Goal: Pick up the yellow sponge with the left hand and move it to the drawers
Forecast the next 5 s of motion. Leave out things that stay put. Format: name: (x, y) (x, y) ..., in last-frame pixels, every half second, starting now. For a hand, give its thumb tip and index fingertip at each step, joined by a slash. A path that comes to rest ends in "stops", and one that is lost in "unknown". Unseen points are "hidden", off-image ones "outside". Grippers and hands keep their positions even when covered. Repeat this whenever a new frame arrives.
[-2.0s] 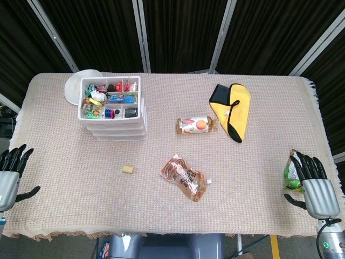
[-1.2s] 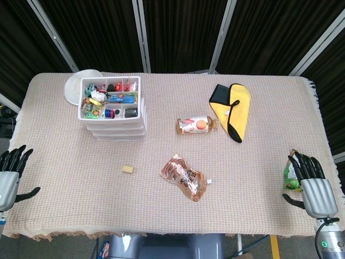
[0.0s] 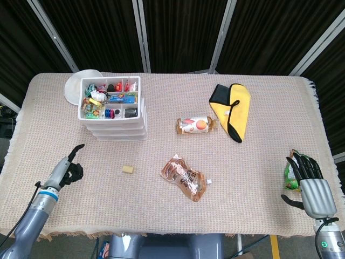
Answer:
yellow sponge: (128, 169) (128, 169) (128, 169) (128, 169) (128, 169) (128, 169) (128, 169) (129, 171) (127, 178) (125, 181) (125, 181)
translucent plastic drawer: (121, 132) (121, 132) (121, 132) (121, 132) (121, 132) (121, 133) (123, 133) (125, 137) stops
left robot hand: (81, 176)/(84, 145) (104, 175)/(111, 144) (110, 172)/(113, 142) (118, 170)/(120, 141) (123, 168)/(125, 141) (127, 166)/(128, 140) (130, 166)/(133, 140) (132, 169)/(136, 144) (130, 177)/(138, 152) (123, 178)/(135, 153) (115, 166)/(123, 142)

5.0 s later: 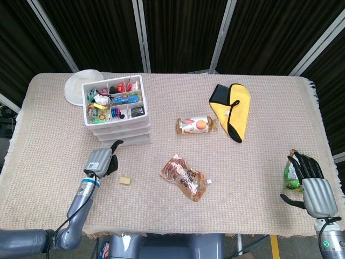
yellow sponge: (125, 181) (125, 181) (125, 181) (125, 181) (125, 181) (125, 181) (125, 181) (125, 181) (127, 179) (129, 179) (128, 164)
translucent plastic drawer: (125, 138) (125, 138) (126, 140) (128, 145) stops
left robot hand: (115, 166)/(123, 142) (112, 164)/(118, 142) (110, 163)/(116, 146) (113, 166)/(120, 153) (113, 166)/(120, 152) (121, 177)/(124, 153) (115, 189)/(121, 172) (119, 187)/(124, 172) (124, 183)/(128, 174) (126, 183)/(130, 174) (126, 168)/(129, 159)

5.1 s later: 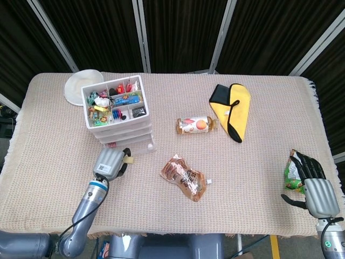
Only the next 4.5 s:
yellow sponge: (128, 160) (120, 151) (119, 150) (119, 149) (118, 149) (119, 149) (119, 149) (118, 146) hidden hidden
translucent plastic drawer: (129, 147) (129, 147) (129, 147) (129, 147) (129, 147) (129, 147) (129, 147) (128, 145) (126, 140) (125, 136)
left robot hand: (126, 164)/(129, 155) (118, 155)/(121, 146) (117, 156)/(120, 146) (118, 158)/(121, 149) (121, 162)/(125, 154) (126, 166)/(131, 159) (125, 165)/(130, 158) (120, 160)/(125, 154) (113, 155)/(117, 148) (105, 151)/(109, 144)

